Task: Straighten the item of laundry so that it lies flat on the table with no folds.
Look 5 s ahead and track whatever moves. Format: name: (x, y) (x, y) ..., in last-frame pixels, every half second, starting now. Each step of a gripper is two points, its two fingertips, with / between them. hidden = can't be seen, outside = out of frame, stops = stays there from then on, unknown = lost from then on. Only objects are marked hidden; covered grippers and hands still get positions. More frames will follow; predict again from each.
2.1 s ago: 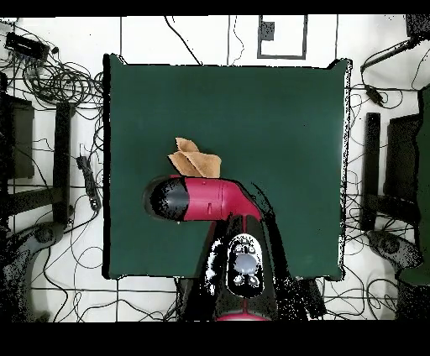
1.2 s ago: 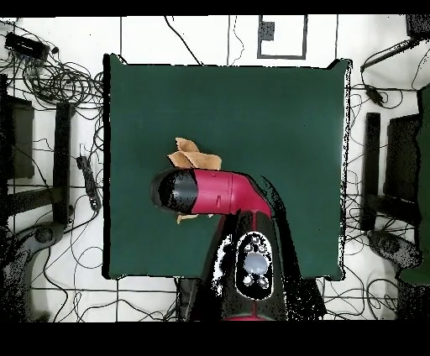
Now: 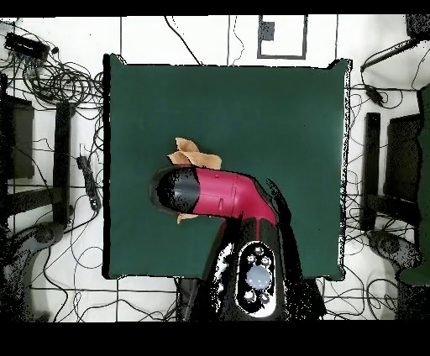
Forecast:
robot gripper: (181, 189)/(198, 191) (179, 189)/(196, 191) (180, 192)/(195, 194) (174, 198)/(189, 200) (168, 201)/(183, 204) (167, 204)/(182, 208) (169, 204)/(184, 208) (171, 206)/(186, 209) (172, 207)/(187, 210) (170, 198)/(185, 202) (166, 186)/(183, 190)

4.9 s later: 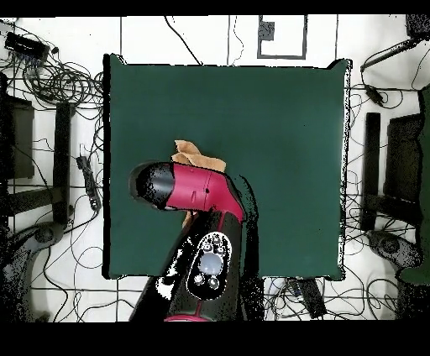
robot gripper: (167, 187)/(183, 191) (166, 185)/(182, 189) (166, 185)/(182, 189) (168, 191)/(183, 196) (170, 200)/(184, 205) (168, 205)/(182, 210) (165, 204)/(179, 210) (159, 206)/(173, 212) (158, 206)/(172, 213) (170, 203)/(185, 210) (179, 208)/(193, 214)

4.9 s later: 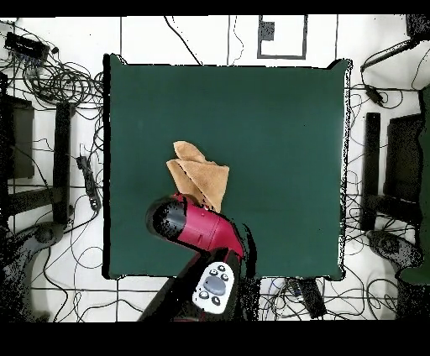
robot gripper: (180, 205)/(195, 212) (173, 219)/(187, 226) (167, 224)/(183, 231) (186, 222)/(202, 230) (203, 221)/(218, 228) (196, 221)/(210, 228) (187, 223)/(201, 230) (188, 225)/(201, 232) (187, 224)/(200, 231) (179, 224)/(193, 230) (177, 225)/(192, 232)

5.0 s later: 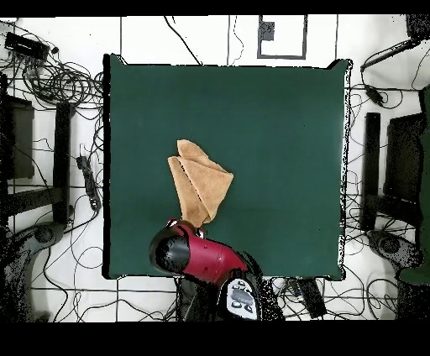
tan towel: (198, 184) (198, 184) (198, 184) (198, 185) (198, 185) (198, 185) (198, 185) (200, 184) (202, 188) (205, 189) (209, 190)
robot gripper: (177, 225)/(192, 232) (182, 227)/(196, 234) (183, 228)/(197, 235) (184, 230)/(197, 236) (185, 231)/(196, 237) (188, 233)/(193, 236) (188, 233)/(192, 235) (191, 230)/(194, 232) (195, 230)/(199, 232) (199, 228)/(202, 230) (207, 220)/(210, 222)

